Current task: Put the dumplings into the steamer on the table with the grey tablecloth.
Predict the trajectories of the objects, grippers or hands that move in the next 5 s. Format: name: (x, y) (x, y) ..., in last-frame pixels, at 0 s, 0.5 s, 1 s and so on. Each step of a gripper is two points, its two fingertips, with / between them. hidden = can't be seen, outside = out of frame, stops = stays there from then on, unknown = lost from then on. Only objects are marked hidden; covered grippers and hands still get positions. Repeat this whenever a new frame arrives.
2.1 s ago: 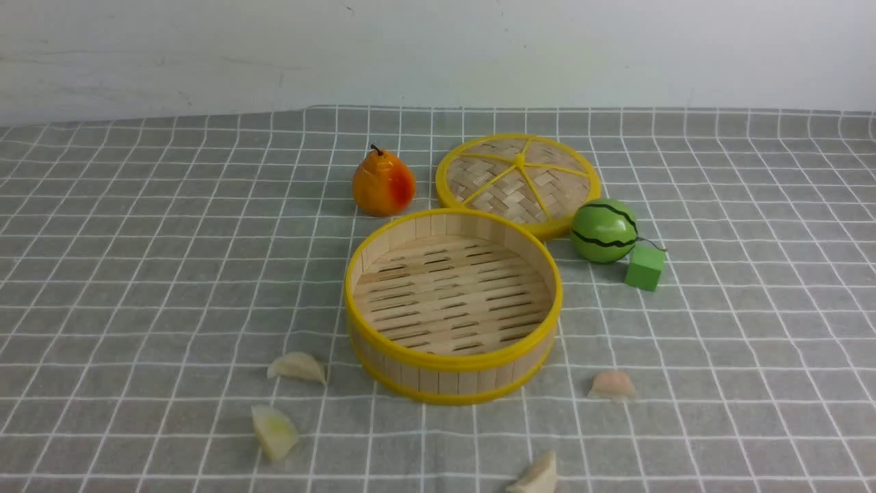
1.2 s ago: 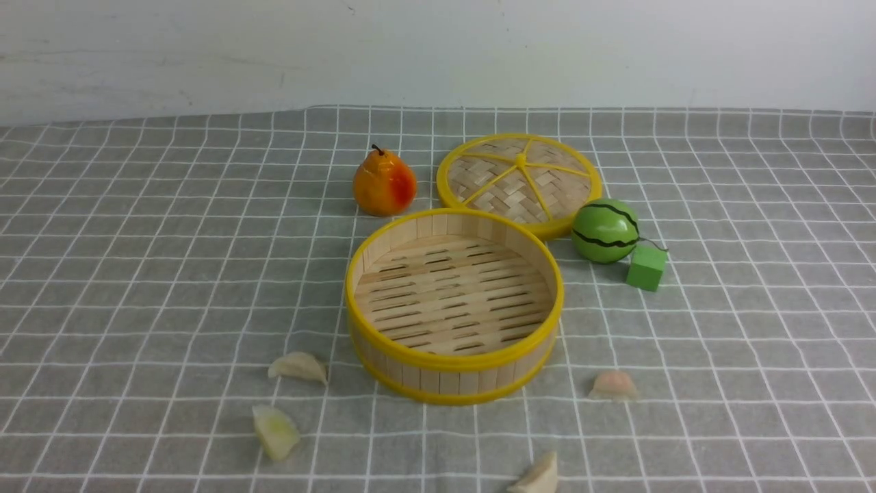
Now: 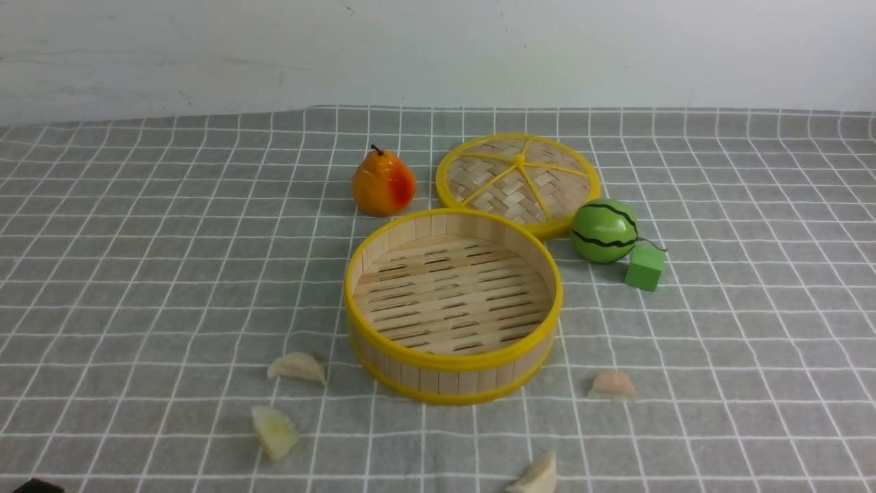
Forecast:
pale green dumpling: (275, 431) (275, 431) (275, 431) (275, 431) (275, 434) (273, 437) (302, 392) (383, 281) (442, 270) (457, 274) (458, 274)
robot's left gripper: outside outside/(37, 476) (80, 457)/(81, 457) (190, 471)/(190, 471) (230, 428)/(294, 418) (251, 447)/(306, 439) (247, 454)/(280, 452) (354, 270)/(387, 275) (450, 278)/(477, 281) (412, 227)/(475, 235) (221, 196)/(289, 207)
robot's right gripper: outside outside outside outside (737, 489)/(738, 488) (732, 486)/(733, 484) (731, 486)/(733, 483) stops

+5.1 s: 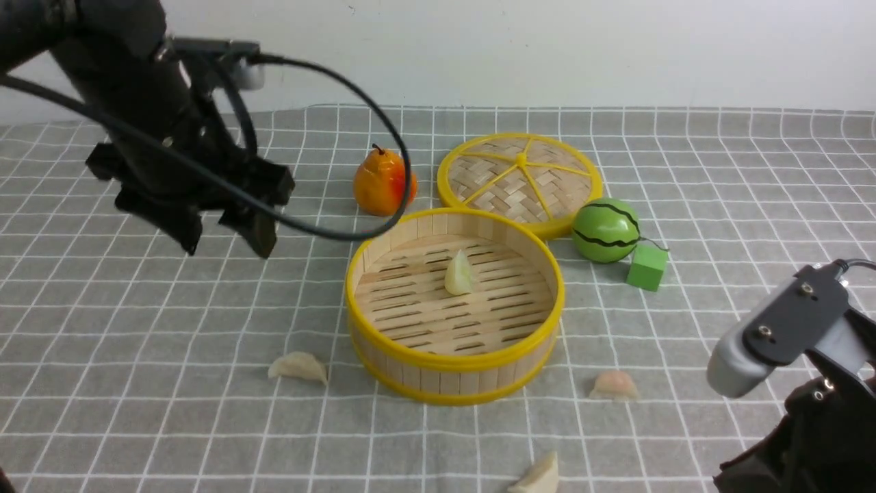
white dumpling: (297, 367) (297, 367) (301, 370) hidden hidden (405, 281) (411, 280) (413, 278) (413, 278) (413, 278) hidden
robot's left gripper: (202, 241)/(267, 252) (258, 323)/(289, 358) (291, 360)/(309, 391) (290, 339)/(300, 349) (393, 251)/(409, 256) (391, 286)/(426, 291) (357, 126)/(402, 132) (230, 149)/(230, 149) (53, 443)/(53, 443) outside outside
robot's right gripper: (724, 491)/(730, 483) (720, 491)/(728, 481) (724, 487)/(733, 476) (721, 481)/(731, 470) (719, 476)/(728, 465) (724, 487)/(734, 475) (687, 422)/(694, 411) (565, 461)/(566, 455) outside/(536, 459) outside/(519, 477) (514, 469)/(519, 447)

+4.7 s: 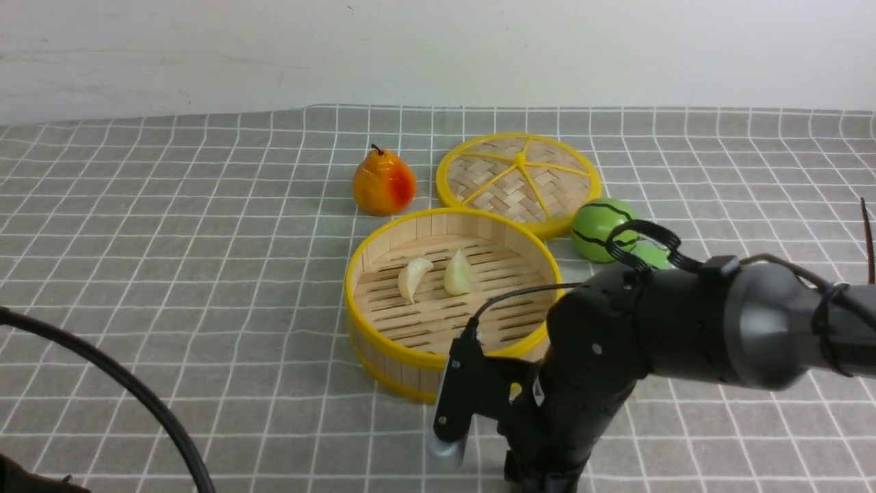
pink dumpling: hidden (613, 386) (613, 386) (613, 386) (613, 386) (613, 386) (613, 386) (563, 321) (508, 309) (487, 320) (486, 319)
robot's left gripper: outside outside outside outside outside outside (74, 484)/(78, 486) (73, 484)/(78, 486) (75, 485)/(80, 487) outside outside
robot's right gripper: outside/(522, 472) (500, 440)/(507, 420) (407, 301)/(420, 287) (389, 337)/(413, 316) (500, 271)/(541, 232) (613, 414)/(628, 368) (610, 404)/(620, 371) (612, 367)/(618, 347) (482, 311)/(498, 298) (471, 313)/(509, 288) (521, 221)/(522, 221)

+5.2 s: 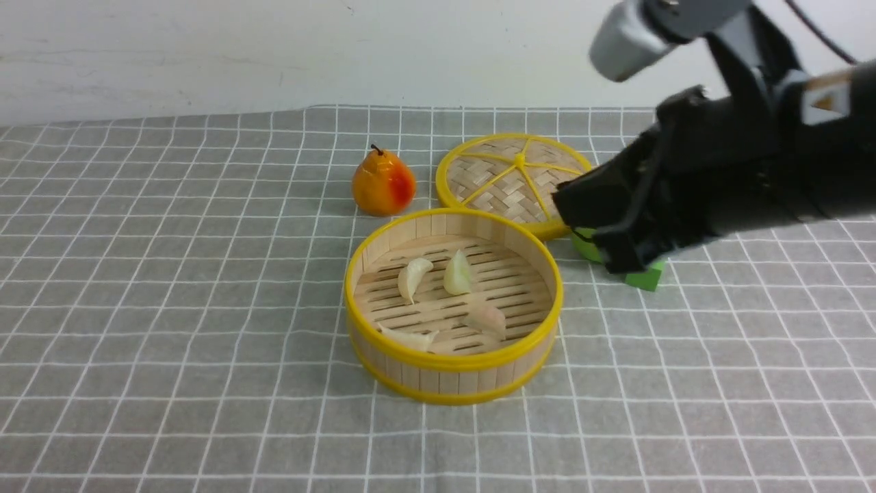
robot's left gripper: outside outside outside outside outside outside outside (3, 446)/(11, 448) outside outside outside
robot's right gripper: (564, 199)/(564, 199) (782, 220)/(783, 220) (851, 214)/(852, 213) outside outside outside outside stops

